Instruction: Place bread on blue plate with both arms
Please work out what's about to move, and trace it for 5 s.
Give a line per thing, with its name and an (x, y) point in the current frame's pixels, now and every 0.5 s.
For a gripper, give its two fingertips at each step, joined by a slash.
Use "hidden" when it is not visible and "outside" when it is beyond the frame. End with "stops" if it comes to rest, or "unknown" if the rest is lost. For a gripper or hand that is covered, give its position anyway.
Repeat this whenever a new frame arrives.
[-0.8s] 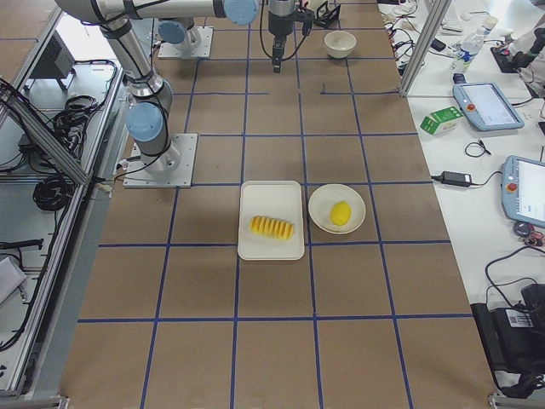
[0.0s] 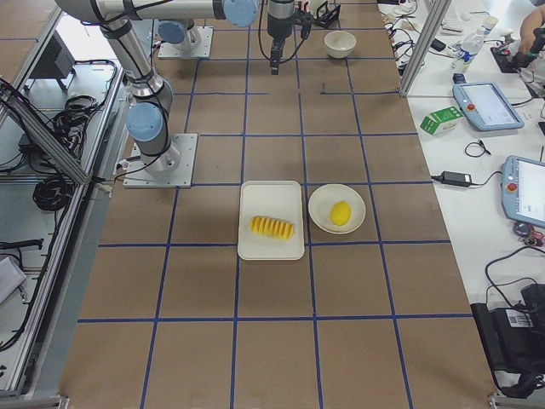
yellow ridged bread: (272, 228) (272, 228) (272, 228) (272, 228) (272, 228) (272, 228) (270, 230) (277, 209) (286, 185) (290, 157) (292, 126)
right gripper: (274, 74)/(275, 69) (273, 117)/(274, 111) (271, 160)/(274, 154) (273, 210)/(276, 203) (272, 232)/(275, 224) (269, 238)/(273, 228) (268, 237)/(271, 228) (277, 215)/(279, 207) (287, 189)/(289, 182) (292, 160)/(293, 153) (293, 128)/(294, 122)

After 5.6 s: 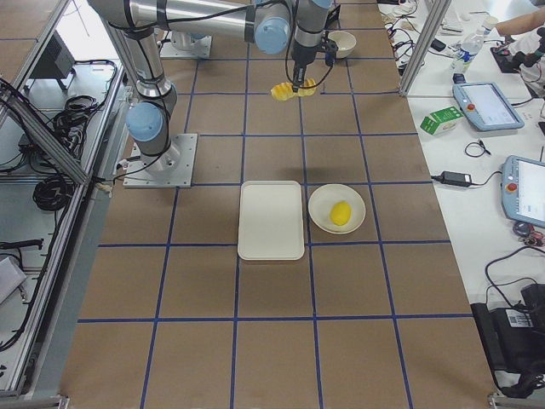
right gripper: (295, 91)/(295, 85) (295, 87)/(295, 81) (295, 84)/(295, 78) (298, 83)/(297, 77) (300, 83)/(300, 77) (298, 82)/(297, 76) (297, 82)/(296, 76) (297, 86)/(297, 80) (293, 90)/(295, 84) (291, 84)/(292, 79) (288, 78)/(289, 73)

